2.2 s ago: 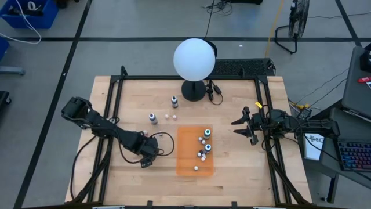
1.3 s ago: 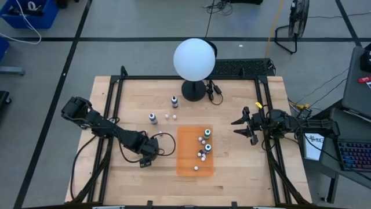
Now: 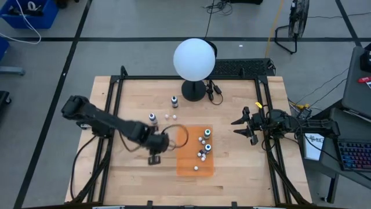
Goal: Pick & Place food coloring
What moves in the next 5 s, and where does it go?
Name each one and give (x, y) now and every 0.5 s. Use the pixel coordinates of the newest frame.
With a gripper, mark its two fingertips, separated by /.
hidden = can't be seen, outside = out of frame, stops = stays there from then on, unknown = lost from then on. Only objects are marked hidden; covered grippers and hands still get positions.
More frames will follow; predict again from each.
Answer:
small dark bottle with pointed white cap: (200, 154) (195, 156) (190, 158) (185, 160) stops
robot's left gripper: (161, 147)/(162, 150) (184, 136)/(183, 139) (183, 143)/(183, 145) (184, 143)/(183, 146) (185, 141)/(183, 148) (182, 129)/(180, 140) (175, 108)/(175, 118) (176, 111)/(177, 121) (175, 113)/(176, 122) (175, 114)/(176, 123) (175, 117)/(176, 120)

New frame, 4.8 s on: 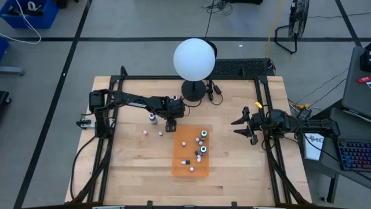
robot's left gripper: (175, 115)/(176, 121) (175, 118)/(175, 120) (176, 119)/(175, 122) (180, 148)/(179, 151) (180, 153)/(180, 155) (179, 151)/(179, 153) (180, 153)/(179, 155) (181, 149)/(179, 157) (164, 132)/(163, 141) (145, 127)/(148, 134) (144, 126)/(148, 133)

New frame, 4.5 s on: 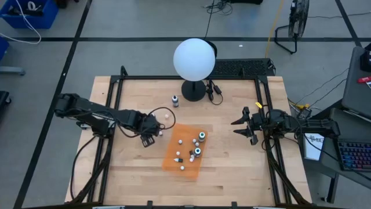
robot's left gripper: (145, 127)/(148, 134) (144, 126)/(148, 133) (144, 129)/(148, 135) (144, 130)/(148, 136) (143, 130)/(147, 136) (146, 132)/(147, 133) (156, 131)/(156, 133) (174, 118)/(174, 121) (182, 122)/(182, 125) (185, 129)/(185, 132) (184, 135)/(184, 137)

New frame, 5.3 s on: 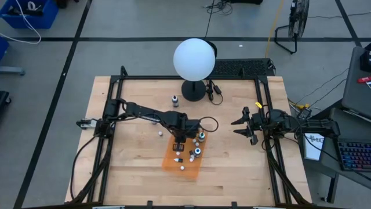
robot's left gripper: (184, 137)/(183, 140) (182, 137)/(182, 140) (184, 134)/(183, 142) (168, 120)/(169, 130) (160, 124)/(161, 133) (162, 127)/(163, 135) (161, 128)/(162, 136) (161, 128)/(161, 137) (161, 128)/(160, 137) (161, 127)/(160, 136) (156, 109)/(157, 119)

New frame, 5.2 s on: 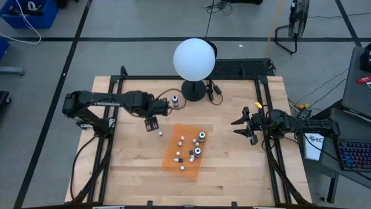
robot's left gripper: (149, 108)/(152, 117) (150, 112)/(152, 120) (150, 117)/(153, 125) (153, 116)/(155, 124) (152, 117)/(153, 122) (173, 115)/(174, 121) (179, 126)/(179, 131) (180, 128)/(180, 133) (173, 116)/(174, 131) (156, 126)/(158, 138) (159, 127)/(161, 139)

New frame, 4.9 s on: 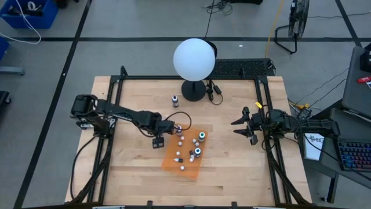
robot's left gripper: (159, 127)/(161, 138) (160, 127)/(162, 138) (160, 129)/(161, 138) (162, 131)/(162, 136) (167, 131)/(167, 133) (179, 143)/(179, 145) (187, 150)/(186, 152) (188, 151)/(187, 153) (191, 148)/(189, 156) (178, 129)/(176, 138) (166, 110)/(167, 119)

